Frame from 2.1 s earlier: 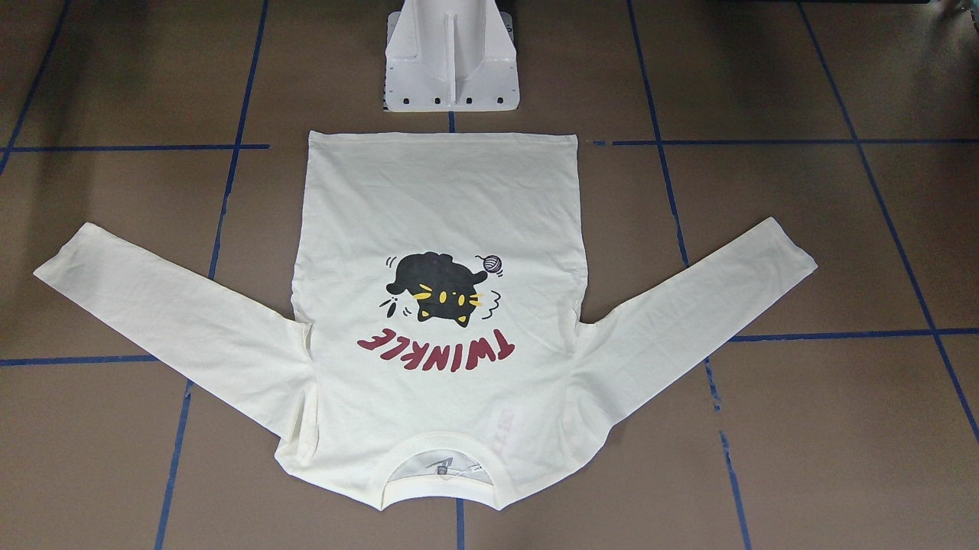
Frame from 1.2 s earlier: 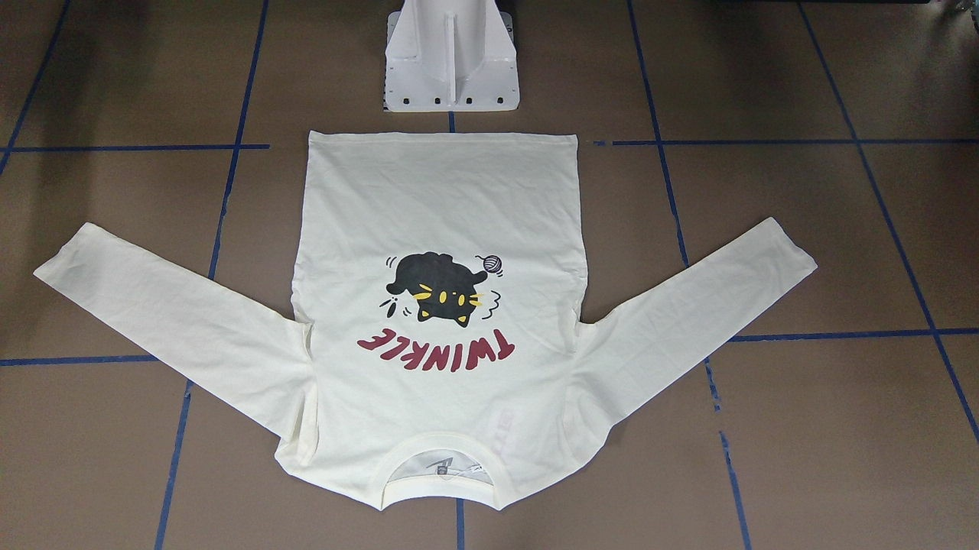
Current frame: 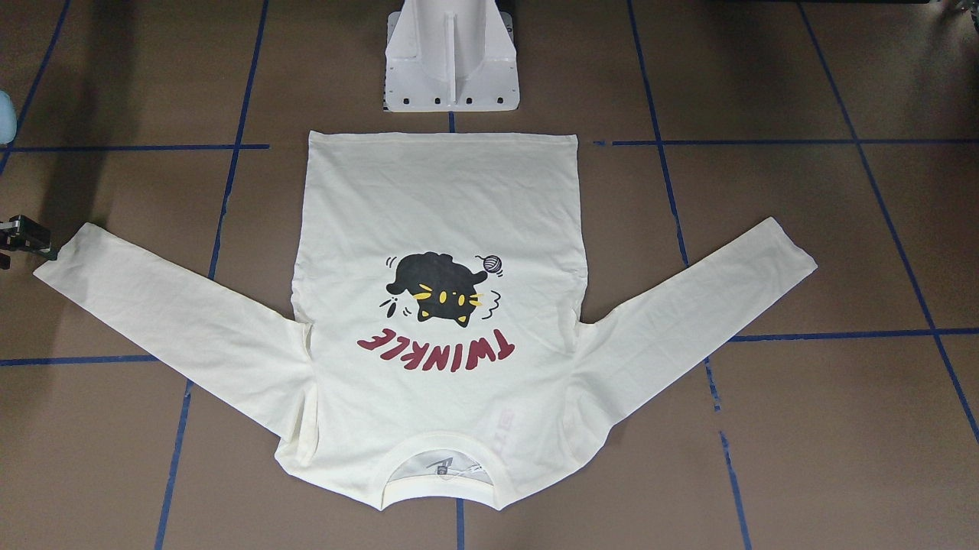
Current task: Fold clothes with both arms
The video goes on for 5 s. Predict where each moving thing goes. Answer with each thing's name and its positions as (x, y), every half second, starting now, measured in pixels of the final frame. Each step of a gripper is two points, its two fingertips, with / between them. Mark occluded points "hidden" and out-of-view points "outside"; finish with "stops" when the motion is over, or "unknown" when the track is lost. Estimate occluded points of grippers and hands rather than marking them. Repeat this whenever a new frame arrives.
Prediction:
white long-sleeve shirt: (436, 319) (436, 319) (436, 319) (444, 320) (453, 321) (460, 321) (464, 321) stops
robot's left gripper: outside outside outside outside outside outside outside outside/(952, 183) (904, 249)/(856, 236) (827, 265)/(782, 258) (817, 268)/(788, 265)
robot's right gripper: (54, 257)/(8, 266) (57, 264)/(16, 270) (55, 275)/(41, 277) (81, 270)/(80, 270) (277, 258)/(276, 258) (506, 285)/(505, 285) (605, 272)/(604, 272) (634, 263)/(603, 266) (581, 244)/(522, 246) (458, 238)/(403, 236) (441, 240)/(387, 237)

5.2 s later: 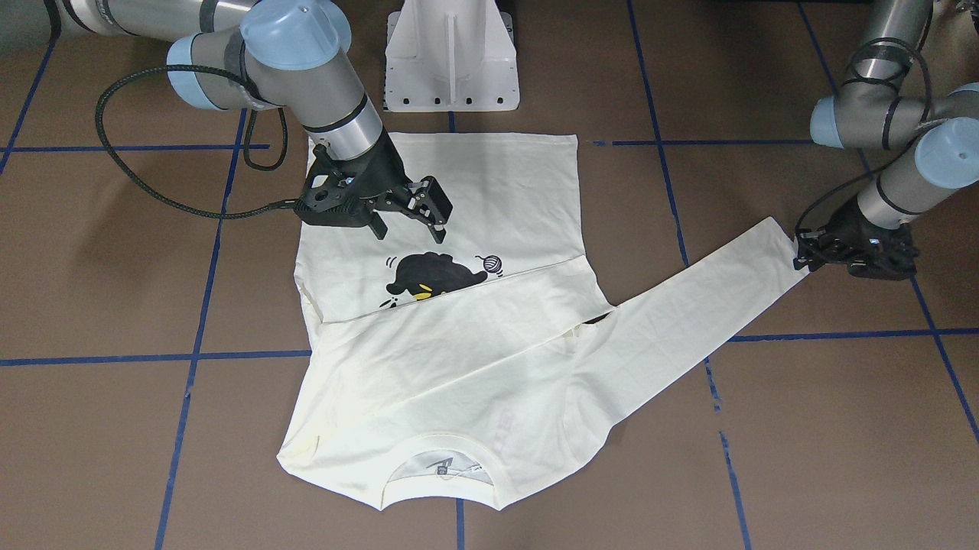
white long-sleeve shirt: (468, 321) (466, 322) (464, 322) (457, 322) (450, 321) (442, 321) stops
robot's left gripper: (810, 269)/(797, 268) (799, 267)/(799, 267) (748, 239)/(748, 239) (565, 229)/(564, 229) (353, 244)/(352, 244) (298, 247)/(291, 247) (396, 261)/(355, 258) (545, 215)/(507, 206) (569, 211)/(531, 202) stops
robot's right gripper: (441, 240)/(387, 237) (440, 240)/(386, 237) (409, 219)/(356, 219) (292, 211)/(241, 209) (124, 201)/(69, 202) (89, 198)/(33, 200) (179, 193)/(127, 195) (305, 172)/(265, 167) (335, 146)/(303, 138) (329, 145)/(302, 134) (322, 146)/(305, 138)

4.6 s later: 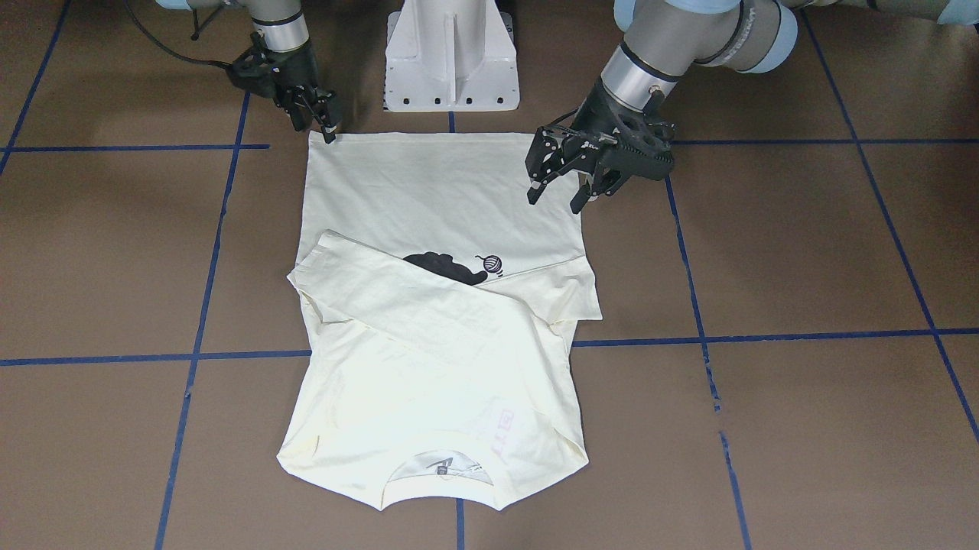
white long-sleeve shirt: (441, 321) (441, 321) (441, 321) (441, 321) (441, 321) (441, 321) (441, 321) (441, 321) (441, 314) (442, 301) (443, 289)
robot's left gripper: (571, 211)/(531, 202) (571, 212)/(530, 203) (573, 213)/(533, 206) (576, 203)/(540, 203) (568, 149)/(538, 155) (583, 141)/(555, 148) (586, 143)/(561, 150) (583, 142)/(562, 148) (581, 141)/(565, 146) (574, 142)/(573, 142) (566, 118)/(566, 118)
robot's right gripper: (329, 145)/(303, 134) (322, 145)/(306, 138) (318, 141)/(314, 139) (320, 135)/(319, 135) (322, 131)/(322, 131) (322, 133)/(321, 133) (322, 134)/(321, 134) (323, 133)/(323, 133) (324, 133)/(323, 133) (322, 133)/(322, 133) (317, 119)/(316, 119)

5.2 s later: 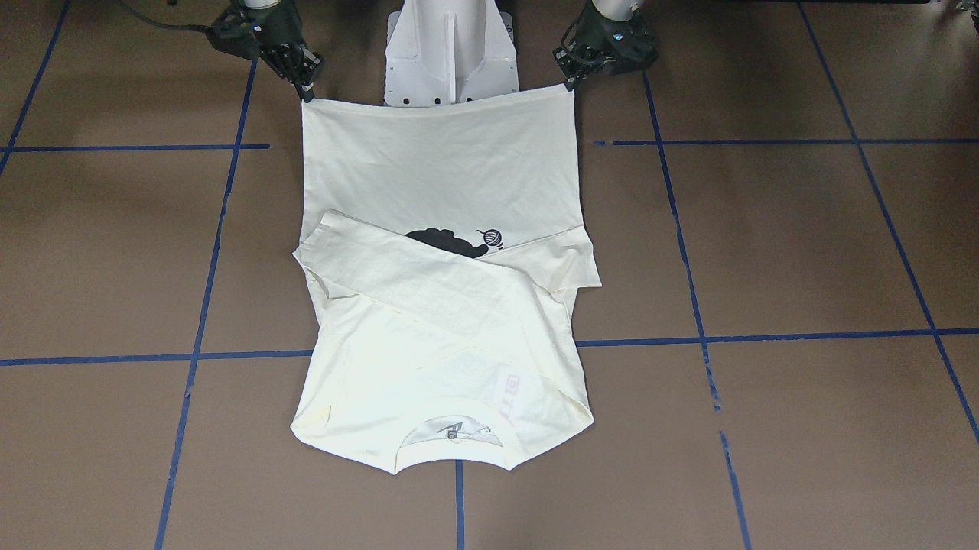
white long-sleeve shirt: (444, 283) (445, 305) (447, 327) (449, 341) (451, 348) (452, 353) stops
robot's left gripper: (569, 91)/(568, 91) (566, 120)/(565, 120) (595, 238)/(594, 239) (619, 334)/(618, 334) (623, 376)/(623, 376) (628, 385)/(627, 385) (638, 392)/(633, 393) (683, 402)/(642, 409) (689, 397)/(637, 406) stops
robot's right gripper: (309, 104)/(309, 104) (313, 130)/(313, 130) (321, 232)/(320, 232) (296, 332)/(296, 331) (303, 389)/(302, 389) (294, 411)/(293, 411) (297, 412)/(295, 411) (329, 389)/(297, 376) (308, 284)/(268, 271) (302, 273)/(275, 258) (314, 287)/(292, 272)

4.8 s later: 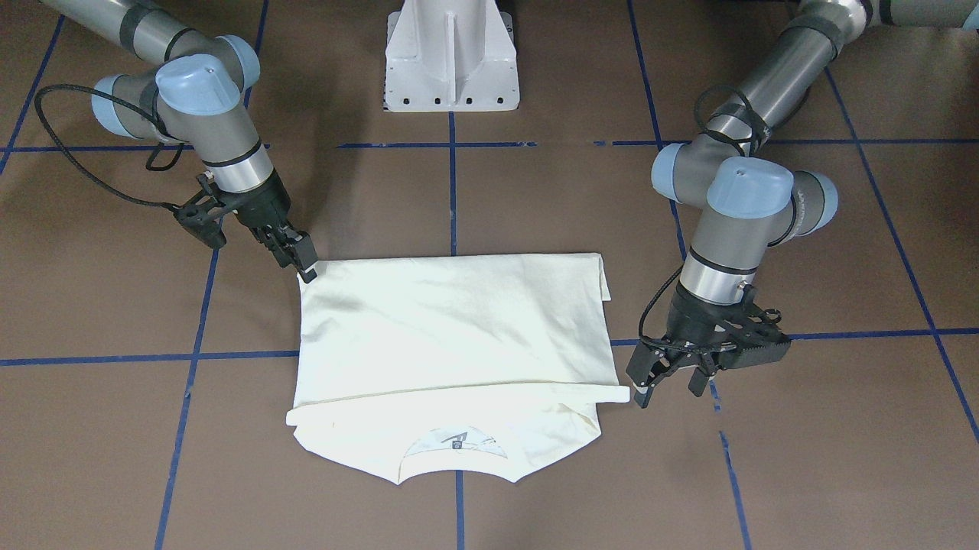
white long-sleeve shirt: (453, 357) (453, 357) (450, 352) (442, 335) (426, 299) (397, 234) (382, 200) (382, 200) (382, 200) (382, 200) (409, 242)
robot's left gripper: (692, 396)/(641, 406) (692, 397)/(641, 406) (692, 396)/(641, 405) (690, 395)/(638, 404) (636, 324)/(587, 323) (563, 213)/(524, 210) (543, 186)/(507, 192) (536, 194)/(505, 201) (536, 204)/(510, 210) (533, 212)/(521, 216) (546, 242)/(545, 243)
robot's right gripper: (313, 284)/(291, 270) (312, 287)/(290, 272) (315, 281)/(301, 270) (319, 262)/(317, 261) (329, 149)/(327, 149) (338, 55)/(329, 52) (335, 83)/(301, 69) (329, 116)/(297, 103) (329, 129)/(297, 115) (341, 139)/(309, 126) (338, 147)/(307, 133)

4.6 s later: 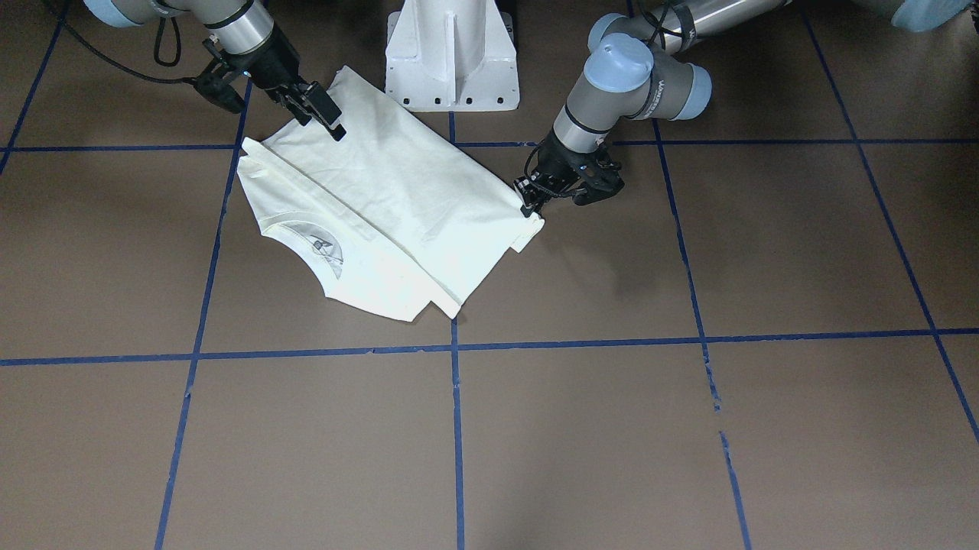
white long-sleeve shirt: (382, 200) (413, 248) (443, 295) (457, 318) stops
robot's left gripper: (532, 213)/(523, 216) (549, 250)/(548, 250) (550, 390)/(549, 390) (582, 383)/(555, 391) (594, 333)/(568, 336) (595, 330)/(568, 334) (595, 330)/(567, 334) (595, 330)/(567, 334) (594, 329)/(566, 333) (596, 328)/(569, 332) (601, 323)/(573, 326)
robot's right gripper: (341, 140)/(309, 126) (338, 148)/(307, 134) (366, 154)/(336, 144) (408, 182)/(374, 171) (428, 203)/(381, 200) (425, 206)/(375, 208) (417, 202)/(368, 204) (386, 201)/(336, 204) (354, 194)/(301, 197) (386, 211)/(332, 212) (396, 276)/(342, 278)

